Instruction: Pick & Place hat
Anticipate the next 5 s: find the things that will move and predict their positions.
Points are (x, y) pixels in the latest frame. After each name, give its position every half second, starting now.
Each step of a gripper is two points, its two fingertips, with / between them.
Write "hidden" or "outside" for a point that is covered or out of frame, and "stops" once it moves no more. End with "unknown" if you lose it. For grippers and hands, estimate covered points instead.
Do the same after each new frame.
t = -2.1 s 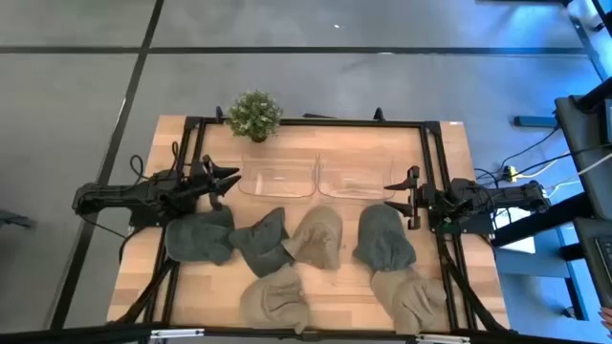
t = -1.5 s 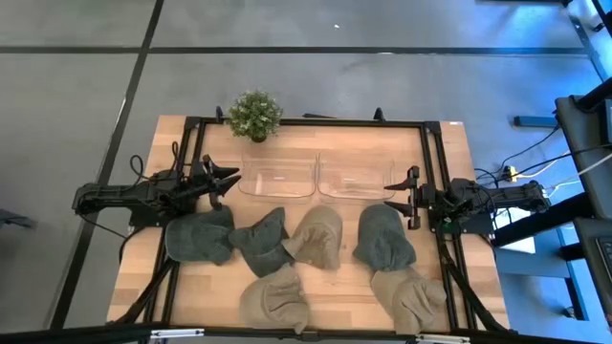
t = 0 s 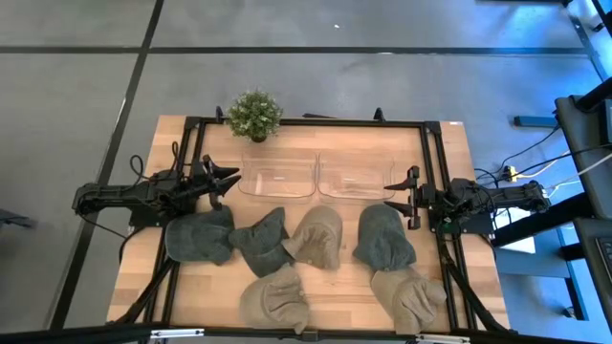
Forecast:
robot's left gripper: (240, 171)/(242, 177) (240, 171)/(242, 177) (240, 171)/(242, 177) (239, 169)/(241, 175) (235, 161)/(238, 166) stops
robot's right gripper: (384, 201)/(384, 188) (384, 201)/(384, 188) (384, 201)/(384, 188) (399, 188)/(396, 176) (366, 181)/(368, 171) (349, 243)/(355, 240) (383, 286)/(394, 285) (397, 270)/(408, 267) (385, 267)/(396, 262) (381, 273)/(390, 265) (384, 274)/(386, 272)

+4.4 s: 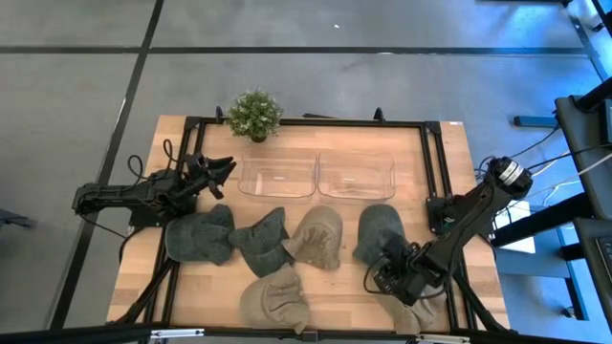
dark green cap: (383, 239) (384, 240) (385, 242) (386, 245) (377, 241) (359, 219) (360, 182) (369, 171) (387, 174) (377, 175) (376, 175)
beige cap: (408, 299) (408, 305) (408, 311) stops
robot's left gripper: (234, 159)/(237, 164) (234, 159)/(237, 164) (233, 158)/(236, 163) (233, 158)/(236, 162) (233, 158)/(236, 162) (233, 158)/(236, 162) (233, 158)/(236, 162) (231, 155)/(234, 160) (226, 150)/(230, 154) stops
robot's right gripper: (380, 272)/(388, 264) (382, 275)/(387, 270) (384, 273)/(386, 272) (390, 262)/(392, 260) (387, 242)/(388, 240) (365, 201)/(366, 199) (363, 164)/(362, 161) (381, 153)/(381, 150) (393, 157)/(392, 154) (397, 161)/(396, 159) (396, 163)/(393, 157)

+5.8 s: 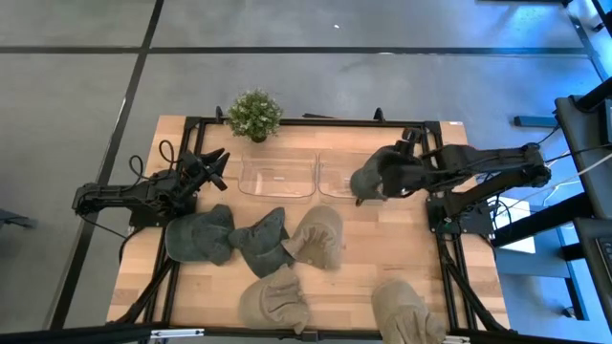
beige cap: (316, 238) (316, 238) (316, 238) (316, 238) (316, 238) (316, 238) (318, 237) (320, 235) (321, 235) (323, 234) (305, 228)
robot's left gripper: (225, 150)/(230, 154) (228, 152)/(232, 156) (229, 152)/(233, 157) (257, 180)/(257, 188) (273, 210)/(271, 219) (287, 247)/(284, 255) (287, 245)/(285, 253) (289, 237)/(287, 244) (291, 229)/(290, 236) (295, 235)/(295, 235) (293, 215)/(293, 215)
robot's right gripper: (380, 160)/(385, 149) (352, 185)/(356, 174) (349, 188)/(353, 176) (347, 185)/(351, 173) (347, 184)/(351, 173) (347, 190)/(351, 178) stops

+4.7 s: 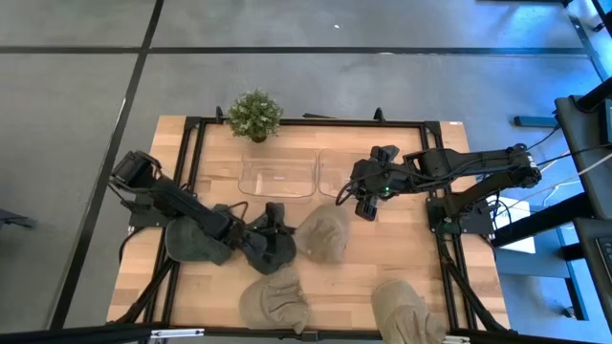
beige cap: (323, 233) (294, 225) (282, 187) (278, 179) (288, 177) (302, 178) (306, 175) (306, 173) (305, 177) (311, 193) (330, 186)
robot's left gripper: (296, 229)/(296, 230) (286, 202)/(286, 202) (267, 169)/(267, 169) (261, 161)/(261, 161) (269, 161)/(269, 161) (293, 165)/(293, 166) (294, 166)/(294, 166) (294, 167)/(294, 167) (290, 176)/(290, 176) (289, 204)/(290, 205) (290, 223)/(290, 224)
robot's right gripper: (347, 190)/(351, 178) (346, 191)/(350, 180) (320, 227)/(320, 214) (292, 222)/(296, 198) (292, 214)/(301, 192) (297, 202)/(310, 182) (298, 200)/(306, 187) (298, 200)/(304, 191) (311, 196)/(311, 196) (329, 182)/(329, 182) (336, 166)/(336, 166)

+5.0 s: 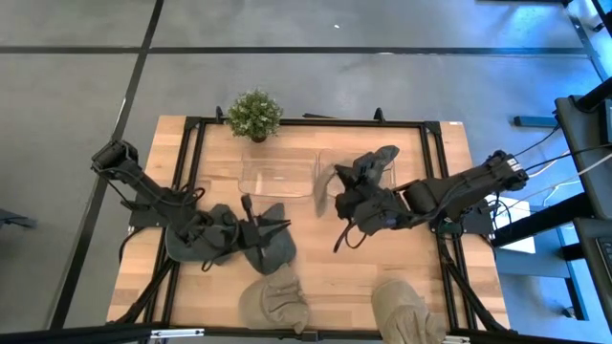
beige cap: (330, 186) (338, 185) (330, 206) (320, 225) (305, 235) (296, 232) (297, 229) (299, 228) (300, 224) (300, 178) (307, 172)
robot's left gripper: (290, 223)/(290, 224) (287, 226)/(287, 226) (296, 206)/(296, 207) (298, 207)/(298, 208) (298, 207)/(297, 212) (301, 207)/(300, 219) (305, 206)/(305, 219) (304, 210)/(304, 212) (304, 207)/(304, 207) (299, 163)/(299, 164) (311, 154)/(311, 154)
robot's right gripper: (336, 166)/(336, 166) (350, 163)/(350, 163) (330, 208)/(330, 207) (320, 214)/(320, 213) (317, 209)/(317, 208) (307, 207)/(307, 206) (300, 208)/(300, 207) (301, 206)/(300, 205) (305, 203)/(304, 194) (334, 184)/(339, 169) (342, 187)/(347, 174)

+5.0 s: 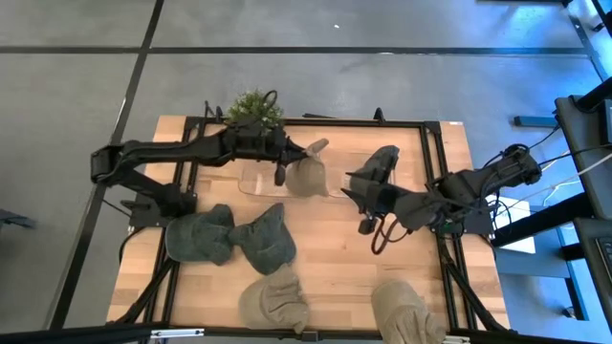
robot's left gripper: (311, 154)/(311, 154) (317, 156)/(317, 157) (317, 157)/(318, 160) (320, 151)/(320, 159) (320, 151)/(320, 159) (316, 151)/(316, 163) (300, 136)/(302, 148) (287, 145)/(289, 158) stops
robot's right gripper: (342, 187)/(347, 174) (342, 186)/(347, 172) (341, 183)/(347, 170) (341, 185)/(346, 172) (341, 183)/(347, 170) (344, 182)/(350, 169) (357, 189)/(364, 179) (381, 200)/(387, 190) (379, 205)/(384, 195) (376, 191)/(377, 188) (387, 185)/(387, 185)

